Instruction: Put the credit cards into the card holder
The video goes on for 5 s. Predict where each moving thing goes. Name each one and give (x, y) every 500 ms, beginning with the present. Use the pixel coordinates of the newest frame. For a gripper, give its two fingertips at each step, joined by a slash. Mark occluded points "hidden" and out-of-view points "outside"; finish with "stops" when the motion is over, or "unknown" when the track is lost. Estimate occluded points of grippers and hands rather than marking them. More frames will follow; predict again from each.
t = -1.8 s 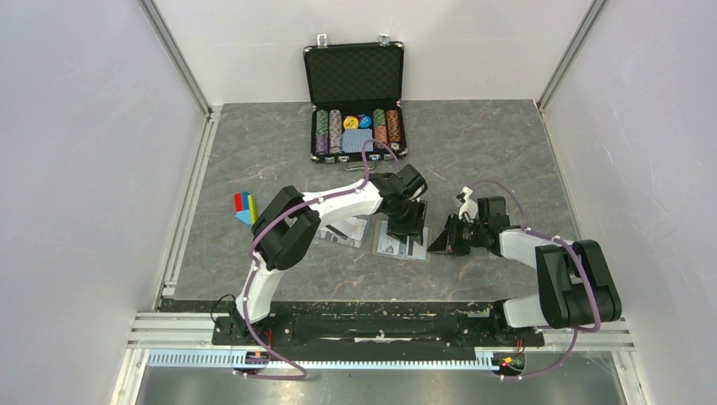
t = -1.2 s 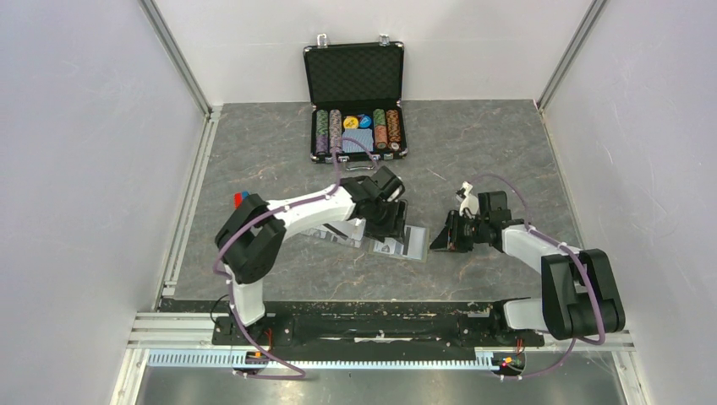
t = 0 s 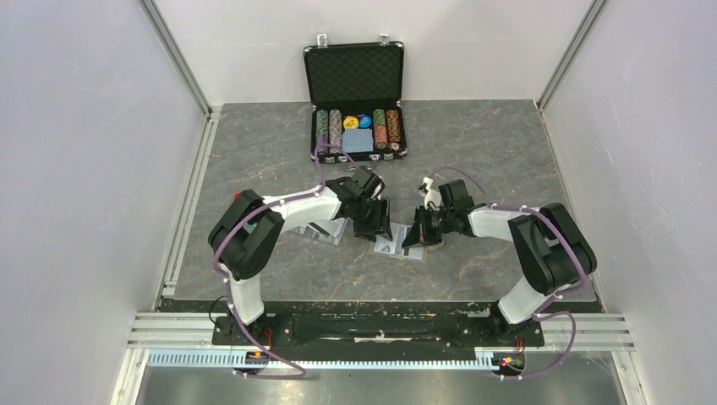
robot's left gripper: (376, 238)/(391, 237) (385, 236)/(391, 235) (386, 233)/(392, 233) (411, 235)/(416, 235) (412, 235)/(417, 235) (411, 238)/(423, 238) (360, 206)/(372, 201) (308, 208)/(325, 205) (307, 216)/(323, 215) (320, 218)/(329, 217) (326, 216)/(334, 214)
robot's right gripper: (403, 245)/(403, 245) (401, 246)/(401, 246) (401, 247)/(401, 247) (401, 247)/(401, 247) (409, 238)/(409, 238) (417, 223)/(419, 223) (401, 218)/(403, 217) (362, 214)/(365, 214) (348, 217)/(353, 219) stops

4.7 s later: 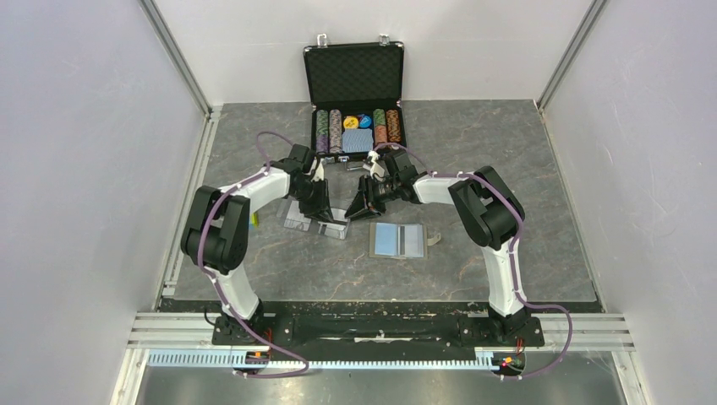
white credit card with black stripe: (332, 217) (332, 217) (333, 217) (333, 217) (333, 217) (334, 217) (335, 216) (337, 214) (339, 212) (342, 204) (367, 232)
robot's left gripper: (327, 219)/(332, 219) (320, 213)/(331, 211) (318, 216)/(327, 214) (321, 216)/(329, 214) (334, 208)/(339, 207) (319, 214)/(330, 211) (323, 214)/(329, 213) (327, 207)/(331, 206) (338, 206)/(338, 206) (334, 194)/(334, 194) (364, 221)/(364, 221)
robot's right gripper: (346, 216)/(351, 219) (346, 217)/(351, 219) (347, 218)/(351, 220) (347, 219)/(351, 221) (347, 219)/(351, 221) (348, 219)/(352, 221) (348, 218)/(352, 220) (350, 218)/(354, 221) (350, 218)/(354, 221) (364, 200)/(376, 203) (383, 220)/(388, 217)

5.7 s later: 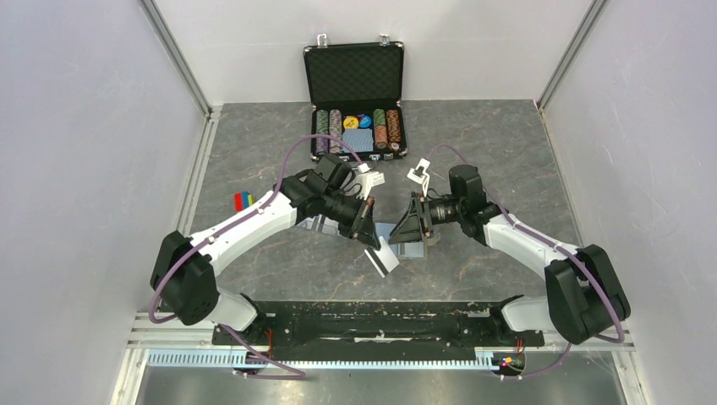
white credit card with black stripe: (382, 257) (383, 255) (387, 253) (400, 239) (412, 233) (407, 236) (408, 236) (409, 231) (410, 235) stops
robot's left gripper: (379, 247)/(379, 247) (379, 244)/(379, 244) (377, 241)/(382, 243) (361, 232)/(371, 234) (359, 241)/(364, 242) (367, 246)/(368, 247) (371, 248)/(372, 248) stops
robot's right gripper: (389, 240)/(390, 235) (388, 248)/(389, 243) (384, 249)/(384, 249) (407, 227)/(407, 227) (416, 228)/(416, 228) (406, 232)/(406, 232) (407, 231)/(407, 231) (408, 226)/(408, 226) (410, 231)/(410, 231) stops

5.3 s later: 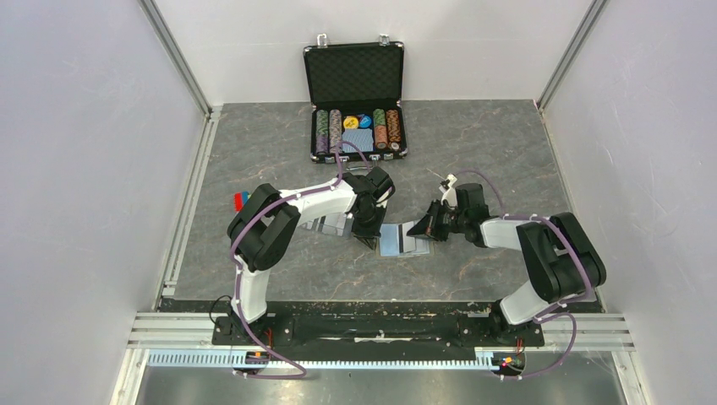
grey card holder with blue sleeves: (404, 239) (405, 239) (406, 238) (406, 239) (405, 241) (405, 240) (407, 237) (409, 240) (413, 243) (417, 246) (423, 246)
robot's left gripper: (374, 247)/(374, 247) (374, 247)/(374, 247) (375, 247)/(375, 247) (375, 247)/(375, 247) (375, 247)/(375, 247) (375, 248)/(375, 248) (376, 248)/(376, 248) (378, 249)/(378, 249) (384, 247)/(384, 247) (386, 248)/(386, 248) (391, 246)/(391, 246)

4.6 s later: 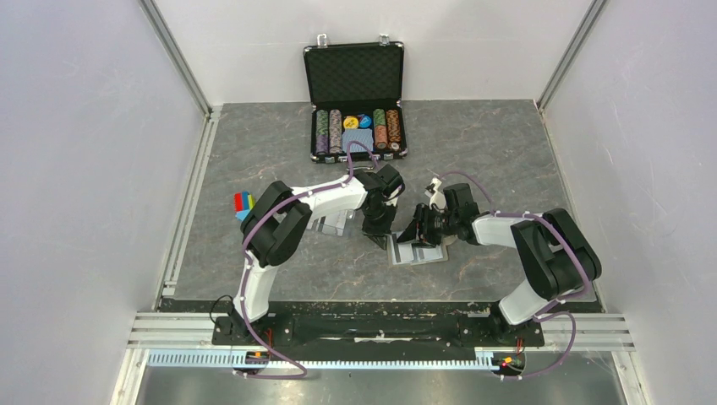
robot's left gripper: (386, 247)/(386, 247) (393, 246)/(393, 246) (391, 244)/(396, 244) (395, 242)/(400, 242) (386, 240)/(391, 240) (391, 245)/(391, 245) (388, 243)/(392, 243) (372, 259)/(383, 258) (384, 255)/(394, 252) (398, 247)/(404, 245) (395, 240)/(395, 240)
robot's right gripper: (397, 241)/(403, 244) (397, 235)/(416, 235) (405, 242)/(421, 241) (415, 246)/(417, 246) (394, 247)/(401, 249) (391, 246)/(406, 249) (401, 242)/(413, 242) (405, 256)/(408, 256) (403, 258)/(406, 258) (402, 256)/(405, 257) (397, 249)/(404, 251)

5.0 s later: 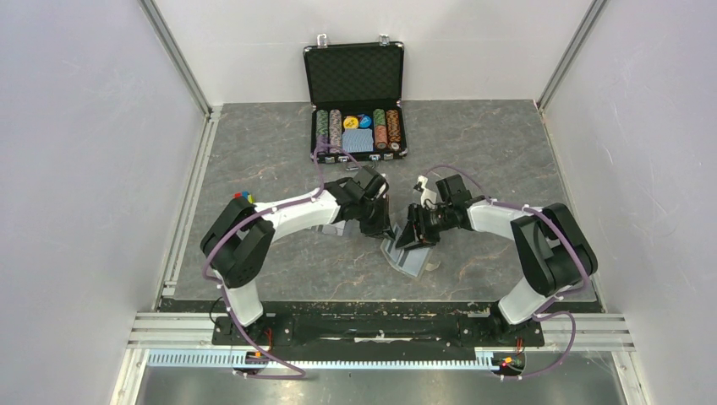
grey card holder with blue sleeves: (407, 252) (382, 252) (388, 255) (389, 256) (390, 256) (390, 258) (390, 256) (394, 245) stops
white credit card with black stripe: (395, 245) (372, 246) hidden hidden hidden hidden hidden hidden hidden hidden hidden
robot's left gripper: (393, 238)/(393, 238) (371, 233)/(374, 234) (384, 248)/(397, 252) (392, 261)/(402, 264) (388, 267)/(390, 267) (390, 268)/(393, 269) (379, 276)/(379, 276) (372, 258)/(378, 259) (400, 251)/(411, 255) (403, 257)/(411, 261) (404, 260)/(404, 260)
robot's right gripper: (396, 246)/(404, 248) (395, 241)/(404, 242) (396, 236)/(405, 238) (405, 226)/(412, 226) (395, 234)/(396, 234) (397, 244)/(398, 244) (401, 245)/(401, 245) stops

